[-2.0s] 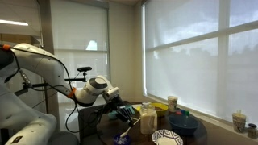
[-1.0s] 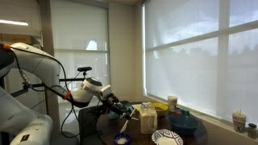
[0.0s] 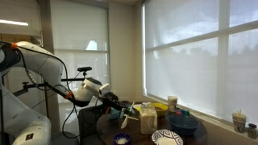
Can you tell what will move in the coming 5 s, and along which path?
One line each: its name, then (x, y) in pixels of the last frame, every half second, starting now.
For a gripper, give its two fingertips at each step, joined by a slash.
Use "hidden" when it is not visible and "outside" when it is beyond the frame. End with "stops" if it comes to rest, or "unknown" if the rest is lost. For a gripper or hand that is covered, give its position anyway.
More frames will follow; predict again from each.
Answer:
white plastic spoon: (127, 117) (125, 121) (120, 122) (125, 124) (128, 125) stops
gripper: (129, 112)/(131, 112) (127, 118)/(129, 118) (122, 121)/(123, 121) (125, 124)/(126, 123) (130, 124)/(131, 123) (130, 124)/(134, 122) (127, 120)/(135, 116) (127, 118)/(134, 114) (126, 121)/(129, 116) (124, 127)/(126, 121) (124, 132)/(127, 125)

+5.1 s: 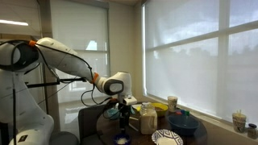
blue jar lid: (122, 140) (122, 140) (122, 140) (124, 140) (126, 140) (126, 136) (125, 129) (126, 125) (128, 117) (130, 108) (134, 100)
gripper: (124, 133)/(127, 126) (124, 138)/(128, 131) (127, 137)/(129, 133) (128, 136)/(129, 134) (128, 135)/(128, 134) (128, 131)/(128, 131) (127, 123)/(127, 123) (128, 122)/(128, 121) (129, 113)/(129, 113) (128, 107)/(128, 106) (132, 98)/(132, 97)

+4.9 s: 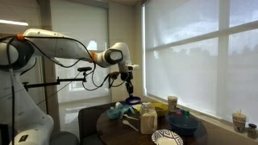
blue jar lid: (133, 101) (139, 97) (143, 99) (143, 99) (143, 99) (143, 99) (141, 98) (142, 96) (143, 98) (143, 99) hidden
gripper: (132, 99)/(132, 98) (137, 94)/(137, 94) (140, 96)/(140, 95) (140, 95)/(140, 95) (140, 96)/(140, 95) (139, 94)/(139, 94) (138, 95)/(138, 94) (139, 93)/(139, 92) (140, 95)/(140, 94) stops

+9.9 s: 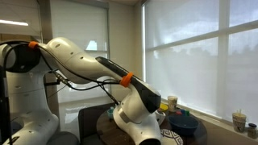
gripper: (141, 95)/(141, 94) (141, 93)/(141, 93) (141, 97)/(141, 97) (142, 97)/(142, 97) (141, 98)/(141, 97) (141, 97)/(141, 96) (140, 97)/(140, 97) (142, 95)/(141, 95) (142, 99)/(142, 98) (142, 94)/(142, 93) (137, 87)/(137, 86)

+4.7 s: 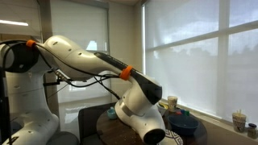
blue jar lid: hidden (133, 91) (125, 92) (120, 102) (117, 116) (121, 122) (121, 124) (120, 126) (119, 127) stops
gripper: (140, 89)/(140, 89) (133, 85)/(133, 84) (123, 86)/(123, 86) (118, 96)/(118, 96) (115, 111)/(114, 110) (118, 118)/(118, 118) (119, 120)/(119, 119) (118, 120)/(118, 120) (117, 121)/(117, 120) (121, 120)/(118, 116) (126, 103)/(119, 98)

